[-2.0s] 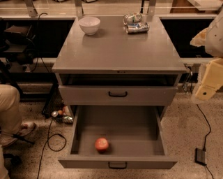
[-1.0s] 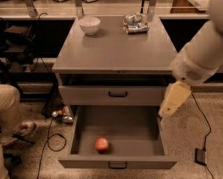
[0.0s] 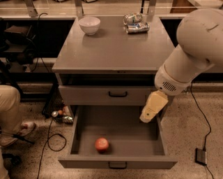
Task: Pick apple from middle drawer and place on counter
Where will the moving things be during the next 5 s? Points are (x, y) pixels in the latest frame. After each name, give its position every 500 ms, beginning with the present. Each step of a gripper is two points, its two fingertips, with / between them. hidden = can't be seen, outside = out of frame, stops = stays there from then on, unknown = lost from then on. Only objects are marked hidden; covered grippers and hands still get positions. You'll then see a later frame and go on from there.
robot gripper with yellow fingers: (144, 120)/(159, 83) (127, 127)/(146, 97) (111, 131)/(134, 108) (102, 132)/(129, 114) (99, 134)/(129, 118) (96, 136)/(127, 123) (91, 137)/(122, 130) (87, 141)/(118, 136) (84, 144)/(115, 140) (83, 145)/(112, 142) (86, 145)/(111, 143)

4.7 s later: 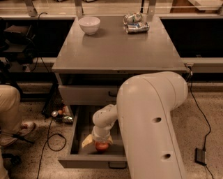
red apple: (102, 145) (102, 144) (102, 144) (101, 143) (100, 139) (99, 138) (103, 132) (108, 124) (112, 117) (116, 104) (124, 80)
robot gripper with yellow fingers: (83, 146)/(111, 143) (87, 145)/(111, 143) (91, 145)/(111, 142) (93, 143)/(110, 141) (92, 140)/(107, 138) (92, 138)/(105, 136) (95, 134)/(104, 130) (100, 126)/(105, 121) (104, 119)/(108, 113) (108, 107)/(111, 100) (116, 85)/(118, 76)

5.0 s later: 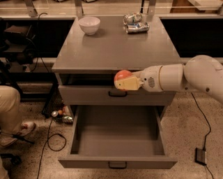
red apple: (124, 80) (126, 75) (126, 63) (124, 50) (121, 45) (118, 46) (114, 46) (115, 47) (114, 47) (116, 48) (116, 48)
robot gripper with yellow fingers: (116, 85)/(118, 76) (118, 79)/(120, 71) (117, 68)/(120, 60) (116, 54)/(119, 46) (114, 50)/(116, 42) (110, 50)/(113, 42) (107, 50)/(110, 42) (107, 50)/(110, 43) (107, 50)/(110, 42) (105, 52)/(112, 42) (106, 53)/(116, 42)

